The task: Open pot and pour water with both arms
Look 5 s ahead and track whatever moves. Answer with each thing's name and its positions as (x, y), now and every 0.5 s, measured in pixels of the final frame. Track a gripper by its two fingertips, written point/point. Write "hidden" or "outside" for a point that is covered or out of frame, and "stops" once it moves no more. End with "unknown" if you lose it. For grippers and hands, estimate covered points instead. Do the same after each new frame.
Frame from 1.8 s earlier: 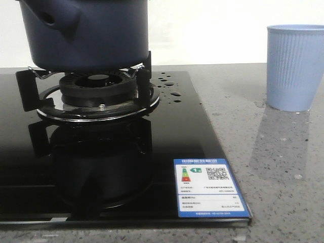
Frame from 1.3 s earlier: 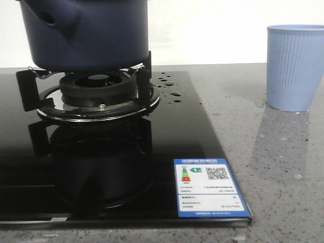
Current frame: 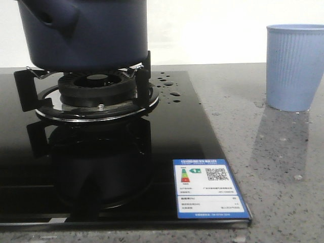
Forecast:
light blue ribbed cup: (295, 66) (295, 66) (295, 66) (295, 66) (295, 66) (295, 66) (295, 66) (295, 66) (295, 66) (295, 66) (268, 29)

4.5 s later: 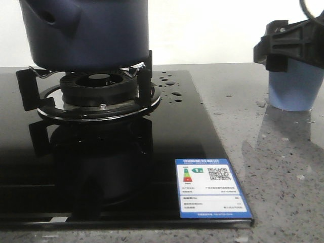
light blue ribbed cup: (295, 66) (268, 29) hidden hidden hidden hidden hidden hidden hidden hidden (284, 60)
black right gripper: (256, 55)/(304, 51) outside outside outside outside outside outside outside outside outside (251, 52)/(304, 43)

